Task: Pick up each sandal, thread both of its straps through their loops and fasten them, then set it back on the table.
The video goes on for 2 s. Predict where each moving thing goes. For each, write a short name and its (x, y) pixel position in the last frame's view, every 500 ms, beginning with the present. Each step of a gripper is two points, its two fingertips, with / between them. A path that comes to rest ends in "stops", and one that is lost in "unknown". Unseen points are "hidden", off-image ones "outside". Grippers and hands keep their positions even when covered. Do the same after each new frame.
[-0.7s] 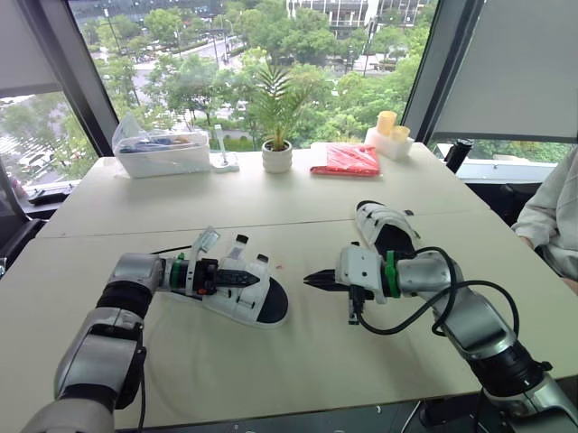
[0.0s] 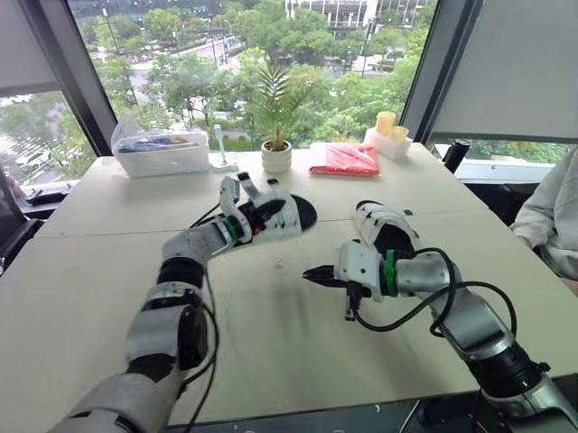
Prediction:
white sandal with black insole: (266, 221) (235, 227) (235, 246) stops
left gripper: (285, 201)/(284, 206) (245, 194)/(248, 199) (242, 194)/(245, 209) (235, 222)/(238, 232) (228, 251)/(231, 255)

